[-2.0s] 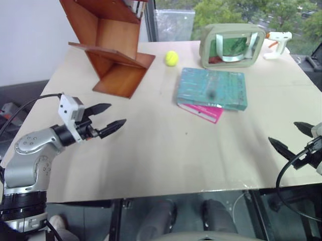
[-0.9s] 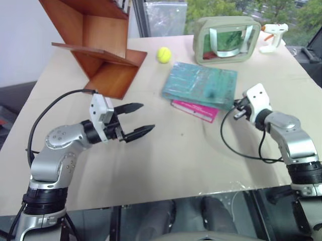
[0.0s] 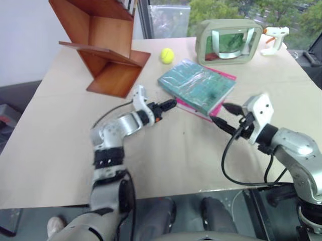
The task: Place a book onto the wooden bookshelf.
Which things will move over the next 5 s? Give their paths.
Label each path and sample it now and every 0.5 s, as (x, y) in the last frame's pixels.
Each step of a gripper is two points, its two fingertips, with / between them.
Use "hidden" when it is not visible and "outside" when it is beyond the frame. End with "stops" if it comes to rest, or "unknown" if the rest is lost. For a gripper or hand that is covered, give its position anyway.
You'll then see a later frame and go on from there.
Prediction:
teal book: (197, 86) (198, 87) (198, 87) (187, 88) (178, 65) (167, 61) (148, 19) (126, 24) (105, 42) (102, 43) (101, 46)
left gripper: (174, 102)/(177, 101) (178, 93)/(182, 88) (183, 95)/(187, 92) (173, 94)/(176, 91) (159, 66)/(162, 65) (151, 53)/(155, 55) (128, 19)/(130, 24) (110, 23)/(111, 28) (107, 40)/(109, 44) (101, 33)/(106, 48) (85, 31)/(91, 53)
right gripper: (209, 116)/(221, 104) (213, 108)/(230, 92) (214, 105)/(233, 88) (213, 107)/(232, 89) (223, 103)/(242, 84) (229, 97)/(249, 79) (228, 95)/(247, 77) (224, 93)/(243, 75) (221, 93)/(241, 75) stops

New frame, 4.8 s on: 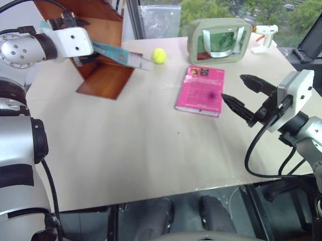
teal book: (98, 48) (105, 43) (101, 37) (98, 36) (97, 47) (95, 48) (100, 58) (107, 71) (113, 78) (117, 77) (124, 77)
left gripper: (91, 24)/(100, 54) (75, 43)/(78, 50) (76, 40)/(80, 46) (77, 38)/(80, 44) (61, 31)/(70, 50) (57, 35)/(70, 53) (67, 53)/(81, 70) (81, 73)/(97, 91) (95, 92)/(110, 106) (112, 98)/(127, 102) (127, 101)/(139, 97)
right gripper: (221, 94)/(240, 76) (220, 91)/(238, 73) (219, 92)/(237, 73) (217, 88)/(236, 66) (211, 85)/(231, 62) (210, 85)/(230, 62) (210, 86)/(229, 64) (211, 87)/(229, 66) stops

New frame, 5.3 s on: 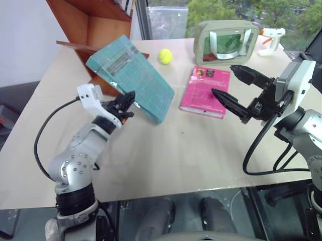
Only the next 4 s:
teal book: (132, 79) (146, 73) (169, 31) (112, 38) (99, 45) (93, 45) (93, 44) (98, 43) (96, 43)
left gripper: (129, 94)/(135, 91) (136, 87)/(139, 86) (136, 39)/(138, 44) (100, 35)/(101, 40) (85, 33)/(91, 50) (86, 46)/(92, 58) (114, 57)/(117, 58) (152, 60)/(155, 60) (158, 85)/(166, 88)
right gripper: (211, 88)/(230, 67) (211, 87)/(230, 66) (211, 87)/(231, 66) (212, 87)/(232, 67) (212, 93)/(233, 72) (213, 88)/(232, 67) (214, 85)/(232, 63) (215, 87)/(235, 64) (218, 103)/(235, 82)

